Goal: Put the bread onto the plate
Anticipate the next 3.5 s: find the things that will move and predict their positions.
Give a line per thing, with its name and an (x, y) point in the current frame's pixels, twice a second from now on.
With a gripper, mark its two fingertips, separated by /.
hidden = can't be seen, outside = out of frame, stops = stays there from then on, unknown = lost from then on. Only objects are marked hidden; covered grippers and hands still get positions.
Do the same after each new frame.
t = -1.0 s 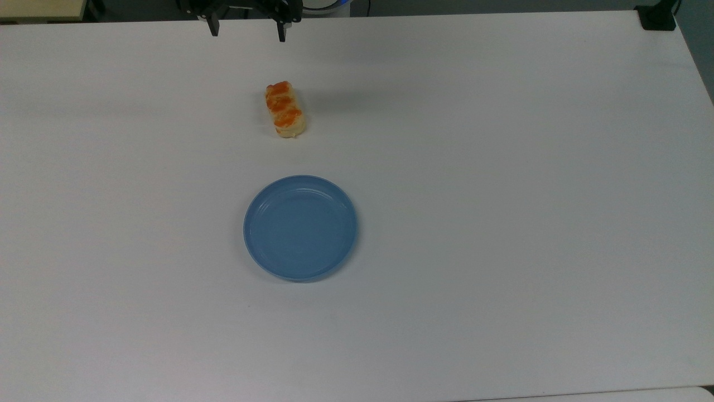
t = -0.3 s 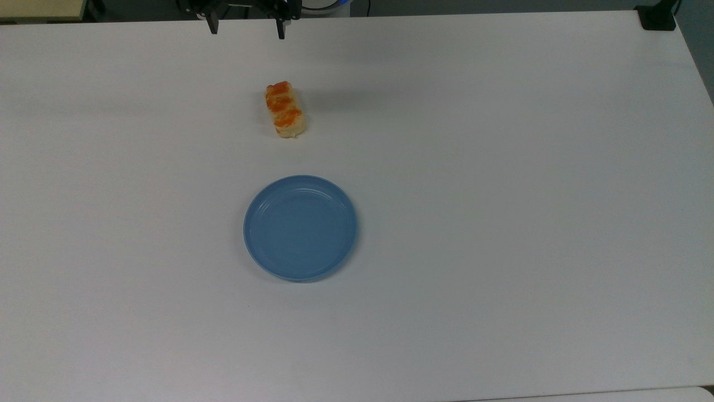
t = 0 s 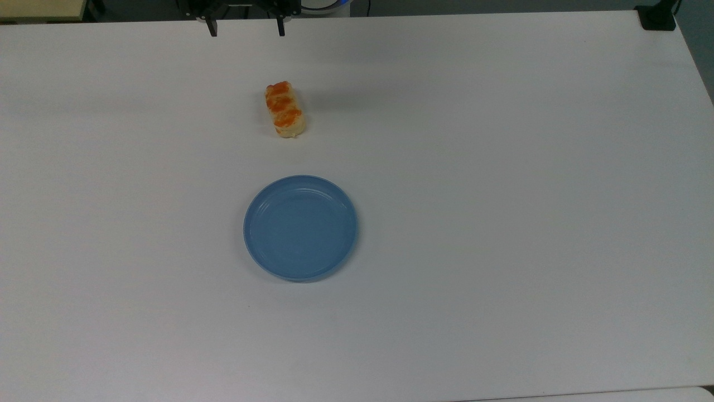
golden bread roll: (286, 109) (286, 109) (286, 110) (283, 115) (277, 129) (281, 203) (294, 216) (296, 217)
gripper: (220, 36)/(279, 35) (243, 81)/(294, 73) (265, 109)/(309, 100) (275, 118)/(305, 110) (270, 128)/(288, 125) (274, 203)/(293, 201) (281, 218)/(323, 218) (226, 120)/(283, 125)

